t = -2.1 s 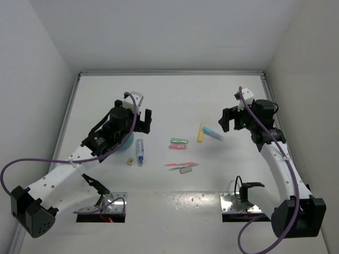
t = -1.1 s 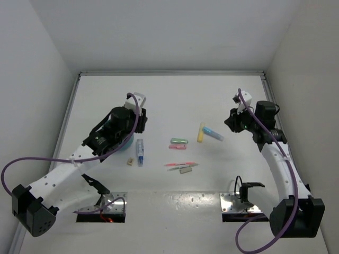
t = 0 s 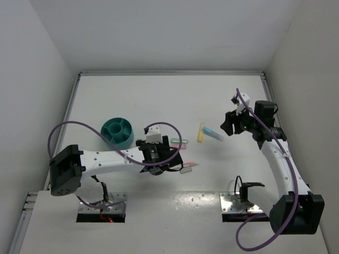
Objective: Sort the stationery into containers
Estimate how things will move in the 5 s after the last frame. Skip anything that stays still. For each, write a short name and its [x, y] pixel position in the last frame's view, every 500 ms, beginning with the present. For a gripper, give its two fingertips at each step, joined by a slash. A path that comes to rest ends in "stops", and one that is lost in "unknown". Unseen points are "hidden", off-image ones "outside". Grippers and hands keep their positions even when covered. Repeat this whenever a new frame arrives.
clear bottle with blue cap: hidden hidden hidden hidden hidden [165, 119] [131, 103] [117, 108] hidden [111, 102] [112, 117]
robot's left gripper: [145, 150]/[162, 147] [131, 151]/[145, 144] [137, 152]/[151, 147] [136, 153]/[148, 149] [141, 152]/[147, 150] [165, 124]/[171, 121] [129, 103]/[134, 99] [113, 107]/[120, 105] [106, 104]/[113, 103] [122, 116]/[126, 111] [113, 120]/[114, 113]

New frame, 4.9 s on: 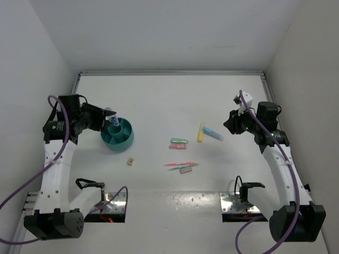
clear bottle with blue cap: [112, 116] [113, 125] [116, 127] [117, 128] [118, 128] [115, 129] [114, 128] hidden hidden hidden hidden
blue highlighter: [213, 134] [213, 134] [213, 134] [213, 134] [213, 134] [213, 134] [213, 134] [213, 134] [213, 134] [214, 131] [201, 100]
robot's left gripper: [113, 120]/[114, 112] [115, 126]/[114, 119] [118, 129]/[117, 122] [119, 129]/[118, 122] [120, 130]/[119, 123] [120, 128]/[118, 118] [141, 104]/[148, 102] [142, 115]/[152, 119] [139, 116]/[151, 121] [139, 115]/[151, 121] [134, 115]/[147, 120]
robot's right gripper: [224, 123]/[228, 121] [224, 123]/[228, 121] [224, 123]/[228, 121] [224, 123]/[228, 121] [224, 123]/[228, 121] [224, 123]/[228, 121] [218, 127]/[233, 119] [212, 133]/[218, 127] [206, 137]/[211, 129] [207, 131]/[209, 129] [192, 91]/[193, 88]

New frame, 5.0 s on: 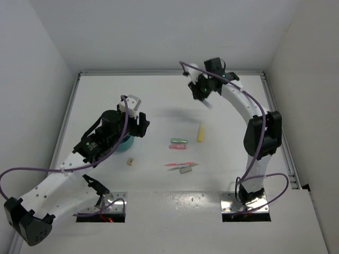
blue highlighter: [203, 100] [153, 94] [132, 105] [122, 115] [123, 120] [123, 122] [123, 122] [123, 122] [125, 126] stops
robot's left gripper: [136, 115]/[148, 121] [93, 113]/[106, 110] [92, 113]/[106, 110] [94, 113]/[108, 110] [95, 113]/[108, 110] [96, 113]/[110, 111] stops
robot's right gripper: [194, 97]/[196, 95] [145, 89]/[146, 86] [127, 106]/[127, 105] [116, 111]/[115, 109] [118, 117]/[117, 115] [117, 118]/[116, 115] [119, 119]/[117, 117] [119, 120]/[118, 117] [121, 121]/[118, 116] [125, 117]/[122, 111] [164, 82]/[169, 75]

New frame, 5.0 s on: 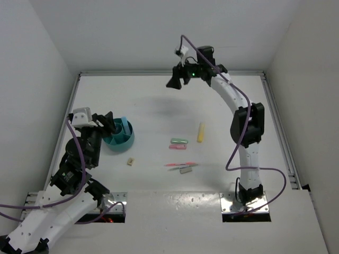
yellow highlighter: [201, 132] [201, 132] [199, 132] [195, 131] [168, 117] [147, 118] [127, 119] [127, 124] [128, 126] [128, 126] hidden
robot's left gripper: [97, 113]/[111, 111] [100, 113]/[114, 111] [101, 113]/[115, 112] [101, 113]/[115, 112] [100, 113]/[113, 111] [98, 113]/[112, 112] [98, 114]/[111, 112] [97, 114]/[111, 112] [97, 114]/[111, 112] [96, 114]/[112, 112] [158, 121]/[158, 121]
robot's right gripper: [167, 86]/[172, 78] [199, 126]/[210, 123] [199, 128]/[207, 127] [199, 130]/[202, 130] [163, 113]/[164, 111] [131, 108]/[131, 105] [124, 119]/[123, 116] [124, 123]/[123, 121] [127, 131]/[119, 117] [130, 111]/[128, 98] [185, 97]/[192, 92]

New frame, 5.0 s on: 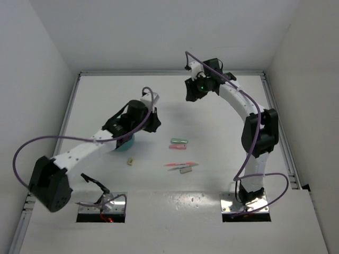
green mini cutter: [179, 141] [179, 141] [179, 141] [179, 141] [180, 140] [180, 140] [176, 142] [172, 144] hidden hidden hidden
pink mini cutter: [177, 147] [177, 147] [177, 147] [178, 147] [178, 147] [178, 147] [175, 152] [173, 157] stops
robot's left gripper: [160, 122]/[161, 122] [171, 133]/[182, 127] [177, 137]/[181, 133] [176, 141]/[180, 136] [177, 140]/[184, 133] [173, 142]/[179, 137] [170, 143]/[174, 140] [168, 135]/[172, 133] [105, 114]/[109, 111] [88, 121]/[92, 119] [96, 126]/[99, 124]
robot's right gripper: [188, 99]/[192, 96] [201, 113]/[207, 110] [204, 111]/[211, 109] [204, 111]/[211, 109] [205, 110]/[211, 108] [203, 108]/[210, 107] [203, 108]/[209, 107] [205, 108]/[207, 107] [198, 116]/[200, 114] [197, 121]/[198, 120] [198, 120]/[199, 120]

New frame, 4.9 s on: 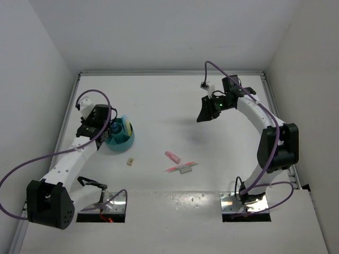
robot's left gripper: [94, 126]/[98, 124] [98, 130]/[102, 127] [100, 132]/[104, 129] [98, 133]/[105, 127] [130, 124]/[132, 123] [170, 147]/[175, 145] [177, 153]/[184, 149] [170, 158]/[177, 154] [169, 158]/[177, 154] [170, 157]/[176, 154] [171, 155]/[174, 153]

